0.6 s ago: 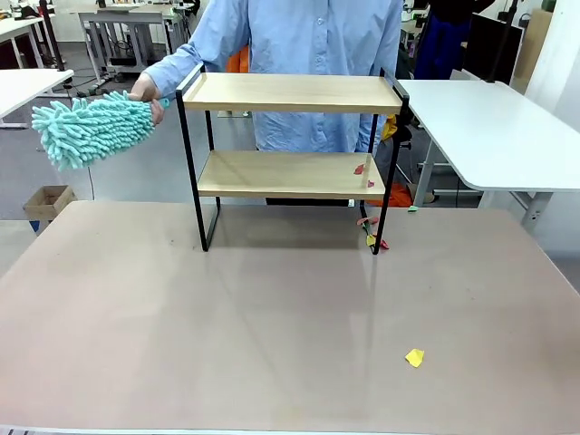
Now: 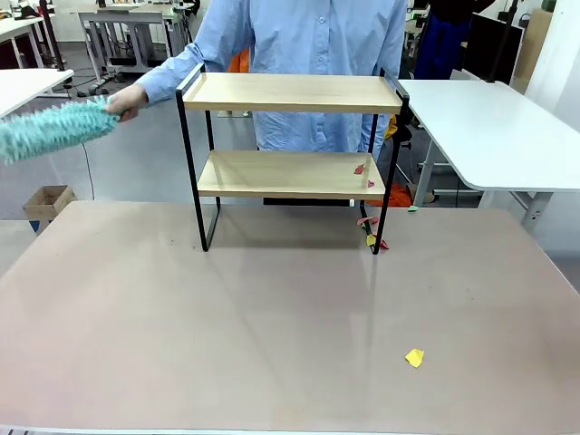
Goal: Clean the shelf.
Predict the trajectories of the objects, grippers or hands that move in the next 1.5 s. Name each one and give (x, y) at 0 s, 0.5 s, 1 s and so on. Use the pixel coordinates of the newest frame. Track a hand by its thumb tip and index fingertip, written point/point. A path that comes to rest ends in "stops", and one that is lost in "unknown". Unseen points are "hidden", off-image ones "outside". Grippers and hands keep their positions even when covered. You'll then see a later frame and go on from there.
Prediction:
turquoise microfiber duster: (53, 130) (219, 166) hidden hidden
human hand on the left: (105, 109)/(118, 118) (203, 146)/(197, 148) outside outside

